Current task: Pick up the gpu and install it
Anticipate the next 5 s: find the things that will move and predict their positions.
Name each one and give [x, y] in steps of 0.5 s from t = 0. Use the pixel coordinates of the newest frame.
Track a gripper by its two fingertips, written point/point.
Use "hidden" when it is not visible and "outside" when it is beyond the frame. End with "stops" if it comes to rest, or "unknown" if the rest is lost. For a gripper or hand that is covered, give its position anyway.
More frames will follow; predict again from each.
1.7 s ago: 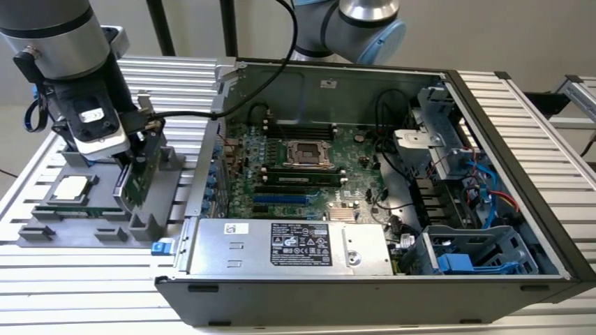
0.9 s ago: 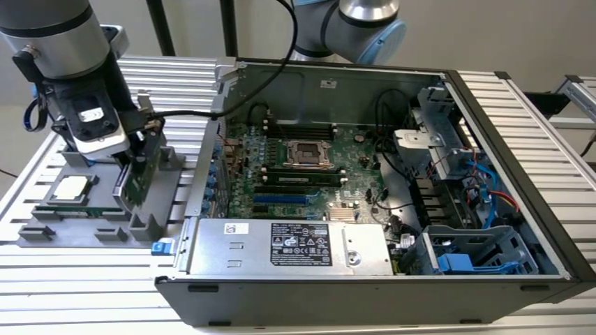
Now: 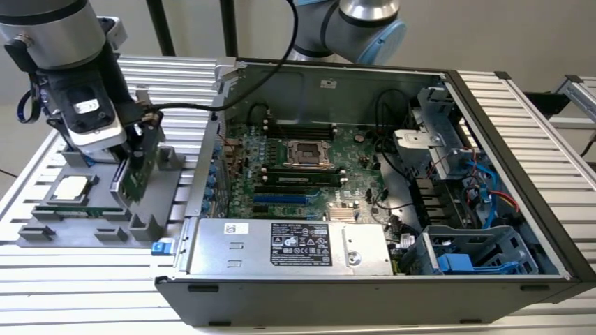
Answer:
green graphics card: [136, 167] [135, 164] [133, 161] [132, 158] [131, 156] [130, 153] [128, 150] [127, 147] [126, 145] [125, 143] [124, 140]
gripper: [133, 165]/[133, 165] [131, 162]/[131, 162] [130, 159]/[130, 159] [129, 156]/[129, 156] [127, 153]/[127, 153] [125, 150]/[125, 150] [124, 148]/[124, 148] [123, 146]/[123, 146] [122, 143]/[122, 143] [121, 141]/[121, 141] [120, 139]/[120, 139]

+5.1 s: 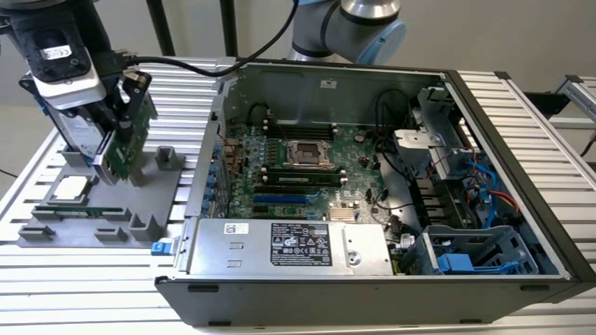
green graphics card: [124, 140] [123, 137] [122, 135] [121, 132] [119, 130] [118, 127] [118, 124] [117, 121] [115, 119] [114, 116] [113, 113]
gripper: [120, 139]/[120, 139] [119, 136]/[119, 136] [118, 134]/[118, 134] [117, 132]/[117, 132] [116, 130]/[116, 130] [115, 128]/[115, 128] [114, 125]/[114, 125] [112, 123]/[112, 123] [111, 120]/[111, 120] [109, 117]/[109, 117] [108, 115]/[108, 115]

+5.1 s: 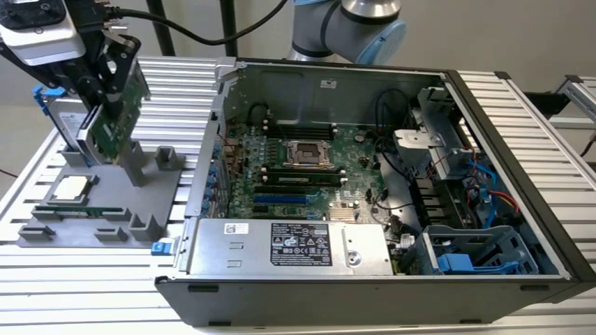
green graphics card: [113, 113] [112, 111] [111, 109] [110, 107] [109, 106] [108, 103] [107, 100] [106, 98] stops
gripper: [108, 114]/[108, 114] [107, 112]/[107, 112] [107, 111]/[107, 111] [106, 109]/[106, 109] [105, 107]/[105, 107] [103, 104]/[103, 104] [102, 101]/[102, 101] [100, 98]/[100, 98] stops

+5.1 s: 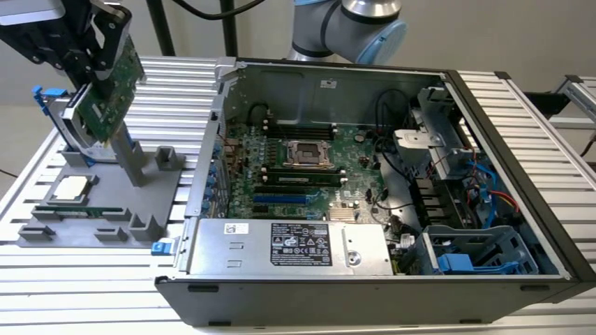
green graphics card: [104, 94] [104, 94] [108, 94] [113, 94] [118, 95] [121, 95] [123, 95] [125, 96] [129, 96] [132, 97] [136, 97]
gripper: [99, 95]/[99, 95] [99, 95]/[99, 95] [103, 95]/[103, 95] [109, 95]/[109, 95] [115, 95]/[115, 95] [118, 95]/[118, 95] [119, 95]/[119, 95] [122, 95]/[122, 95] [125, 95]/[125, 95] [129, 95]/[129, 95] [133, 96]/[133, 96]

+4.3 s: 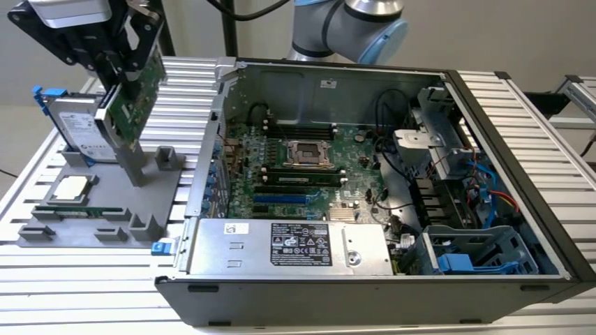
green graphics card: [130, 97] [134, 97] [138, 97] [142, 98] [146, 98] [149, 99] stops
gripper: [128, 95]/[128, 95] [131, 96]/[131, 96] [136, 96]/[136, 96] [141, 96]/[141, 96] [144, 96]/[144, 96] [147, 96]/[147, 96] stops

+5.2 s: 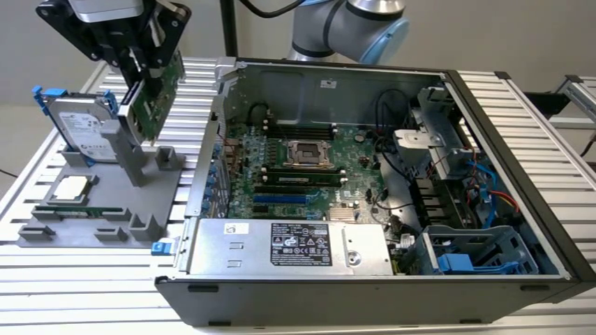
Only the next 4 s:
green graphics card: [151, 96] [154, 96] [158, 96] [162, 96] [166, 96] [170, 96] [174, 96] [178, 96] [181, 96]
gripper: [149, 92]/[149, 92] [153, 92]/[153, 92] [157, 92]/[157, 92] [162, 92]/[162, 92] [166, 92]/[166, 92] [170, 92]/[170, 92] [174, 91]/[174, 91] [178, 91]/[178, 91] [181, 91]/[181, 91]

